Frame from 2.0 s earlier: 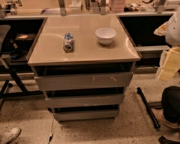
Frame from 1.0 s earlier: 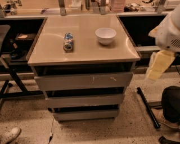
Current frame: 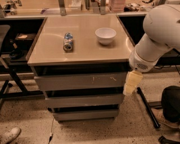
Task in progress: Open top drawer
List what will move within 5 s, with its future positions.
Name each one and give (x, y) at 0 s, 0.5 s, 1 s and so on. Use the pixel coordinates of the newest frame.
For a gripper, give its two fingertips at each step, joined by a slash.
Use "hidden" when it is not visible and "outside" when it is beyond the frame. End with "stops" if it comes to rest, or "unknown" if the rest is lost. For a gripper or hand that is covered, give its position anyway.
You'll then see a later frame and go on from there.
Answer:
robot gripper with yellow fingers: (127, 94)/(130, 59) (123, 97)/(126, 65) (113, 100)/(117, 70) (110, 100)/(113, 73) (108, 100)/(111, 73) (108, 98)/(111, 73) (106, 98)/(109, 74) (108, 92)/(109, 78) (110, 87)/(110, 83) stops

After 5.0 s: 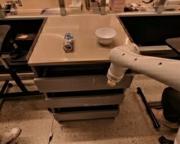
gray top drawer: (84, 74) (84, 76) (84, 77) (84, 78) (84, 79) (84, 81) (84, 82) (84, 83) (84, 85) (84, 86) (84, 88)
robot gripper with yellow fingers: (110, 86)/(110, 82) (111, 86)/(110, 83) (111, 86)/(111, 83) (111, 87)/(111, 85) (111, 89)/(111, 86) (112, 91)/(112, 89) (112, 94)/(112, 91) (112, 96)/(112, 93) (113, 99)/(113, 96) (113, 102)/(113, 99) (114, 104)/(114, 102)

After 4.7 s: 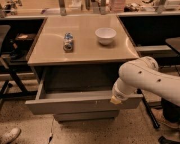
gray top drawer: (84, 87) (84, 88) (84, 90) (84, 91) (84, 91) (84, 92) (85, 93) (85, 94) (85, 94) stops
robot gripper with yellow fingers: (114, 103)/(113, 100) (114, 105)/(114, 102) (115, 109)/(115, 106) (115, 110)/(115, 107) (116, 111)/(115, 108) (116, 113)/(116, 110) (116, 114)/(116, 112) (117, 116)/(116, 113) (117, 117)/(116, 114) (117, 118)/(117, 115) (118, 119)/(117, 116)

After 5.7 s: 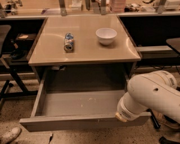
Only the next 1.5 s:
robot gripper with yellow fingers: (119, 120)/(118, 117) (120, 119)/(119, 116) (120, 118)/(123, 104) (120, 115)/(129, 86)

